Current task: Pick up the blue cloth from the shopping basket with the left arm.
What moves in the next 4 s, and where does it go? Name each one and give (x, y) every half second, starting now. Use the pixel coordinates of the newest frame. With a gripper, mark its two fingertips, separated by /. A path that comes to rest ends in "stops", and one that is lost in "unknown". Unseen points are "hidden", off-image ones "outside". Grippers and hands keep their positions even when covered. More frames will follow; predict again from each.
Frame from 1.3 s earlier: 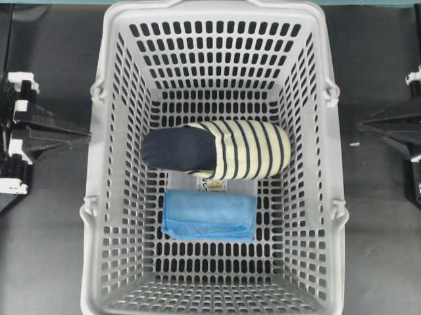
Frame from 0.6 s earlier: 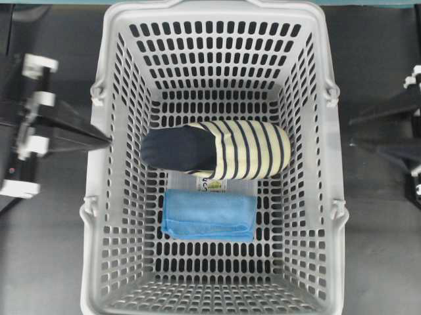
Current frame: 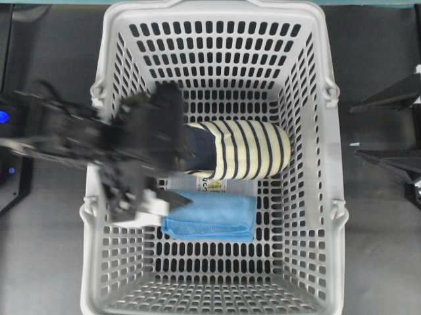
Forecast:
blue cloth: (209, 215) (209, 216) (208, 216) (206, 218) (211, 206) (218, 189) (218, 183) stops
left gripper: (192, 154)/(192, 201) (196, 173)/(195, 211) (200, 192)/(199, 220) (200, 206)/(199, 221) (203, 193)/(202, 201) (208, 175)/(207, 183) (210, 169)/(209, 177) stops
right gripper: (349, 110)/(355, 153) (350, 110)/(355, 153) (351, 110)/(356, 152) (353, 109)/(358, 152) (358, 108)/(362, 151) (361, 108)/(365, 151) stops

